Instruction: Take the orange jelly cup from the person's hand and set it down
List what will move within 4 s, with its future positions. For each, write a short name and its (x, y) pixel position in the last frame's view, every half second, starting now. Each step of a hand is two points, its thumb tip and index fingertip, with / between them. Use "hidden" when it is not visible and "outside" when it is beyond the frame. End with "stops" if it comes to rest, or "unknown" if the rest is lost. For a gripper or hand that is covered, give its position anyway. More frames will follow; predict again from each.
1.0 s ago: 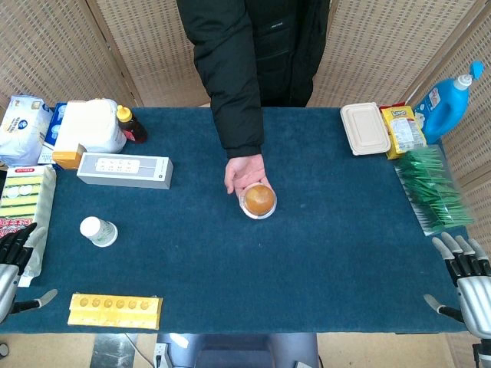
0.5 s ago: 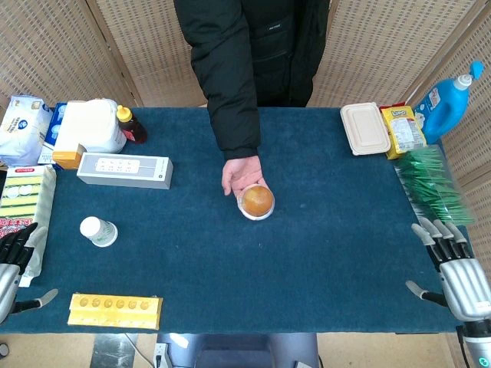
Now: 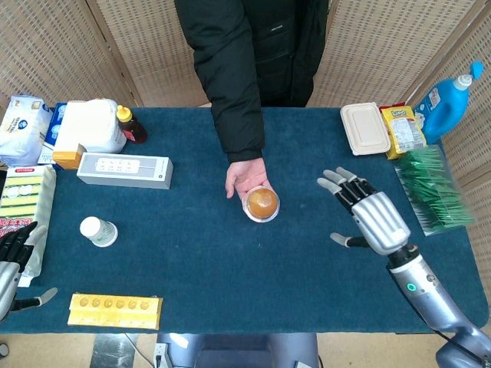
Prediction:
orange jelly cup: (262, 204) (263, 204) (265, 203) (270, 203) (303, 211) (317, 226) stops
person's hand: (229, 197)/(252, 215) (224, 196)/(254, 215) (223, 195)/(256, 215) (222, 195)/(257, 214) (218, 192)/(253, 212) (204, 186)/(238, 208) (196, 182)/(230, 205) stops
left robot hand: (56, 289)/(45, 227) (55, 287)/(44, 224) (55, 285)/(43, 222) (55, 284)/(45, 222) (56, 286)/(47, 223) (59, 288)/(50, 225) (60, 286)/(52, 224) (61, 290)/(54, 228) (62, 294)/(58, 231)
right robot hand: (332, 235)/(318, 180) (284, 228)/(265, 178) (268, 225)/(252, 182) (269, 219)/(260, 186) (303, 229)/(296, 194) (317, 241)/(308, 209) (316, 239)/(305, 198) (358, 262)/(350, 214) (389, 290)/(388, 235)

